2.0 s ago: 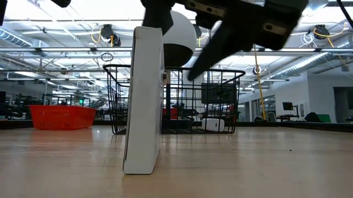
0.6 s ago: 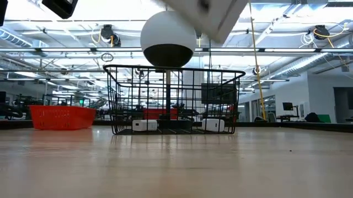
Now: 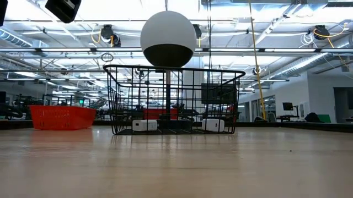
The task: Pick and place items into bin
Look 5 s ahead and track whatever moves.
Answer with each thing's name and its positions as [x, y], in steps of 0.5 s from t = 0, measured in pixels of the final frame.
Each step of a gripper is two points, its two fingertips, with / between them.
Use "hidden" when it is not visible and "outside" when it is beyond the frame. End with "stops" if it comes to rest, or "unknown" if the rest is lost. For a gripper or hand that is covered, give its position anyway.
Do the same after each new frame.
robot's left gripper: outside outside outside outside outside outside outside outside outside [64, 37]/[64, 37] [12, 74]/[12, 74]

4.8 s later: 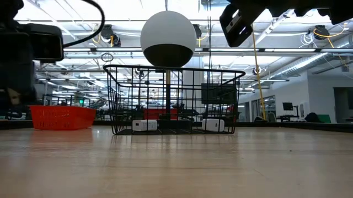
white and green Acer box: hidden hidden hidden hidden hidden [3, 143] [43, 149] [83, 150] [118, 148] [120, 147] [140, 148]
robot's left gripper: [30, 88]/[30, 88] outside outside outside outside outside [39, 154]/[39, 154] [132, 155]/[132, 155] [127, 85]/[127, 85] [39, 126]/[39, 126] [78, 145]/[78, 145]
robot's right gripper: outside [195, 4]/[195, 4] [195, 4]/[195, 4] [195, 2]/[194, 2] [195, 2]/[194, 2] [195, 3]/[195, 3] [199, 13]/[199, 13] [202, 22]/[202, 22] [212, 51]/[212, 51] [204, 107]/[204, 107] [179, 148]/[179, 148]

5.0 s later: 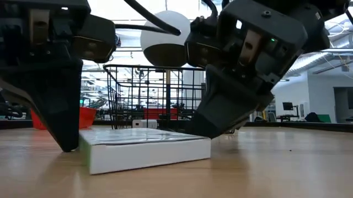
white and green Acer box: [141, 148] [121, 125] [100, 102] [134, 101] [162, 101] [170, 103] [177, 105] stops
robot's left gripper: [80, 146]/[80, 146] [103, 146]/[103, 146] [120, 138]/[120, 138] [126, 132]/[126, 132] [136, 127]/[136, 126] [140, 124]/[140, 124] [145, 119]/[145, 118] [146, 118]/[147, 117] [143, 118]/[144, 117] [132, 116]/[132, 115] [117, 112]/[117, 111]
robot's right gripper: [178, 149]/[178, 149] [159, 122]/[159, 122] [145, 104]/[145, 104] [141, 109]/[141, 109] [148, 113]/[148, 113] [152, 118]/[152, 118] [154, 121]/[154, 121] [160, 129]/[161, 131] stops

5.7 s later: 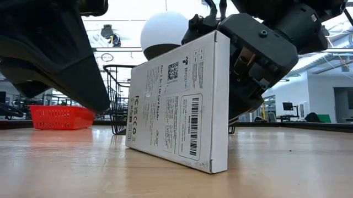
white and green Acer box: [179, 105] [179, 105] [179, 105] [179, 105] [179, 105] [179, 105] [179, 105] [179, 105] [175, 105] [185, 100] [255, 73]
robot's left gripper: [110, 101]/[110, 100] [105, 87]/[105, 87] outside outside outside outside outside outside outside outside outside
robot's right gripper: [171, 143]/[173, 144] [193, 124]/[195, 124] [205, 42]/[205, 49] outside outside/[206, 20] outside/[191, 6] [161, 18]/[182, 55] [164, 39]/[186, 72] [146, 63]/[172, 96] [157, 80]/[161, 85] [230, 48]/[232, 50]

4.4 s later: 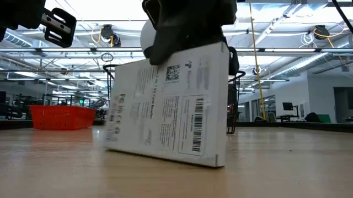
white and green Acer box: [169, 106] [228, 86] [329, 37] hidden hidden hidden hidden hidden hidden hidden hidden
robot's left gripper: outside outside outside outside outside outside outside outside outside [104, 16]/[103, 15] [118, 26]/[117, 26]
robot's right gripper: [150, 75]/[164, 91] [206, 69]/[209, 72] [311, 20]/[313, 21] outside outside outside outside outside outside outside/[221, 13] outside/[254, 3]

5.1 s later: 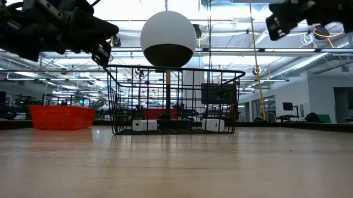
robot's left gripper: [117, 28]/[116, 28] [92, 26]/[91, 25] [86, 22]/[86, 21] [81, 24]/[80, 23] [81, 30]/[80, 30] [84, 33]/[83, 33] stops
robot's right gripper: outside/[261, 7] [294, 6]/[276, 19] [297, 9]/[280, 21] [302, 19]/[286, 29] [294, 48]/[281, 55] [282, 55]/[273, 61] [280, 30]/[271, 39] stops

